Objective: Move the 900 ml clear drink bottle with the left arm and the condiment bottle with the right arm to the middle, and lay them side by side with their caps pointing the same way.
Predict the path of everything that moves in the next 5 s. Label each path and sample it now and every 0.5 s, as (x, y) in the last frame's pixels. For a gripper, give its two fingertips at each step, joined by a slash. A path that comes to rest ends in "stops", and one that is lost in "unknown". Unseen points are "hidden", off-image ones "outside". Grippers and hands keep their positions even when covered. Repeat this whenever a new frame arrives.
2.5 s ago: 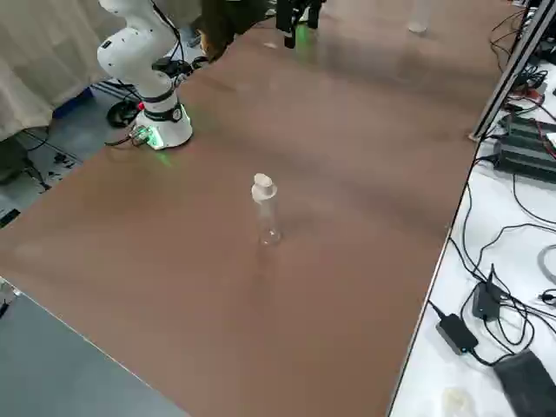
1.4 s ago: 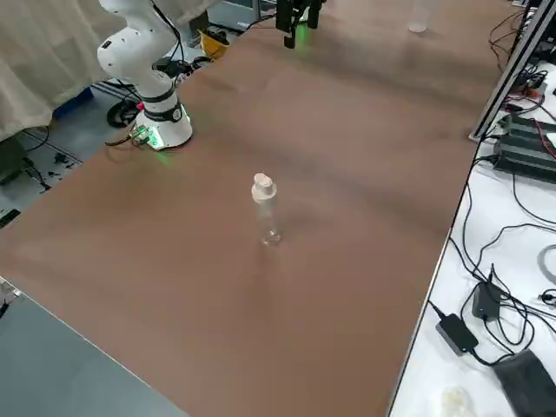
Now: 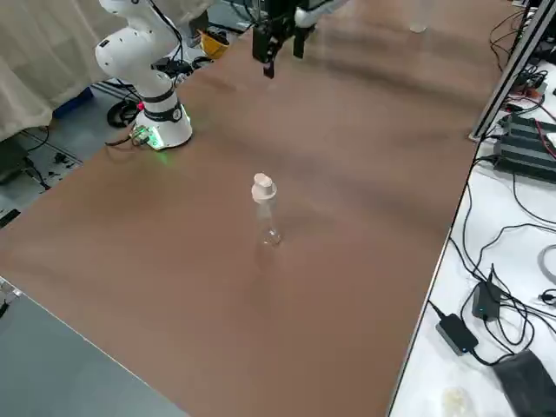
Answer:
clear condiment bottle with white cap: (267, 210) (267, 210) (267, 210) (267, 210) (267, 210) (267, 210) (268, 208) (273, 196) (279, 184) (303, 148) (321, 118)
clear drink bottle with blue cap: (423, 4) (423, 4) (423, 4) (423, 4) (423, 4) (423, 4) (423, 4) (425, 5) (427, 6) (418, 12) (414, 20)
left black gripper: (269, 77)/(298, 57) (255, 114)/(286, 94) (244, 149)/(277, 129) (247, 171)/(278, 150) (250, 177)/(276, 159) (254, 183)/(274, 167) (259, 185)/(274, 171) (265, 171)/(278, 159) (272, 157)/(283, 147) (298, 116)/(309, 107) (316, 85)/(328, 80)

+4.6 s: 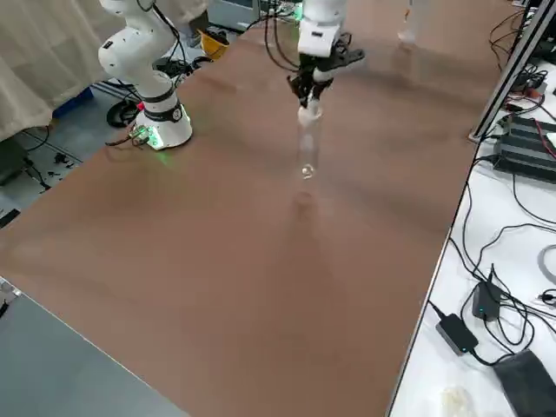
clear condiment bottle with white cap: (309, 139) (323, 112) (337, 86) (347, 70) (349, 70) (355, 72) (362, 75) stops
clear drink bottle with blue cap: (415, 14) (414, 21) (413, 29) (410, 35) (406, 40) stops
left black gripper: (304, 106)/(315, 98) (319, 80)/(331, 75) (334, 55)/(346, 52) (344, 39)/(356, 39) (347, 40)/(359, 40) (353, 42)/(364, 42) (361, 45)/(372, 45) (361, 49)/(373, 49) (362, 49)/(376, 49) (359, 46)/(383, 43) (358, 46)/(385, 39)

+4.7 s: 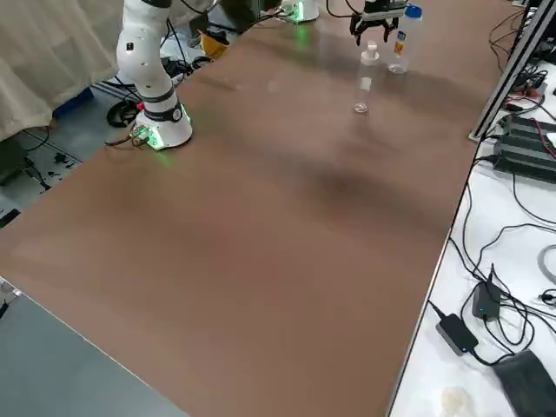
left black gripper: (358, 45)/(386, 41) (359, 46)/(384, 38) (360, 43)/(380, 34) (362, 38)/(374, 28) (364, 33)/(368, 23) (370, 36)/(362, 26) (376, 39)/(356, 29) (381, 39)/(358, 32) (386, 40)/(360, 36) (387, 42)/(360, 40) (384, 46)/(359, 44)
right black gripper: outside outside outside outside (407, 0)/(414, 4) (404, 6)/(418, 7) (401, 12)/(423, 10) (402, 12)/(422, 11) (402, 12)/(420, 11) (405, 12)/(422, 10) (409, 11)/(426, 8)

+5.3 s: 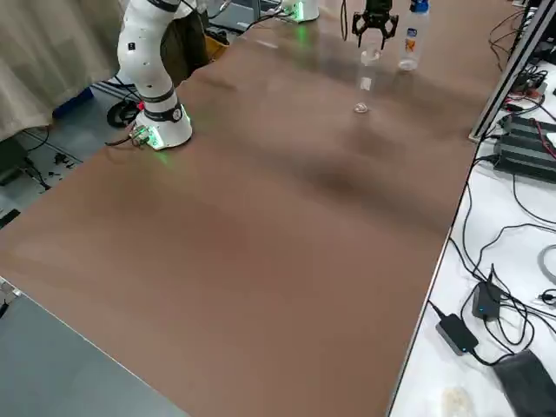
clear condiment bottle with white cap: (366, 77) (365, 77) (364, 77) (363, 77) (363, 76) (363, 74) (364, 71) (367, 63) (374, 62) (381, 64) (381, 69)
left black gripper: (382, 49)/(359, 47) (379, 50)/(360, 48) (376, 50)/(361, 49) (374, 51)/(362, 49) (372, 49)/(364, 46) (371, 48)/(366, 42) (371, 45)/(368, 38) (373, 38)/(372, 31) (379, 38)/(378, 31) (387, 40)/(386, 33) (387, 44)/(386, 37)
right black gripper: (412, 10)/(428, 6) (416, 8)/(432, 5) (419, 6)/(436, 4) (423, 4)/(440, 3) (422, 7)/(439, 8) (421, 11)/(438, 13) (419, 12)/(437, 17) (419, 9)/(439, 17) outside outside outside

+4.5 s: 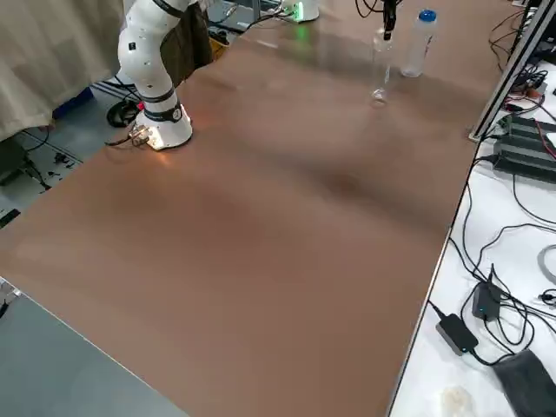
clear condiment bottle with white cap: (381, 64) (381, 69) (381, 73) (383, 74) (386, 75) stops
left black gripper: (387, 40)/(386, 33) (387, 44)/(386, 37) (387, 49)/(387, 41) (389, 50)/(389, 43) (392, 51)/(392, 43) (393, 52)/(394, 42) (394, 48)/(395, 37) (394, 41)/(396, 29) (394, 34)/(396, 22) (363, 31)/(377, 17) (333, 28)/(357, 13)

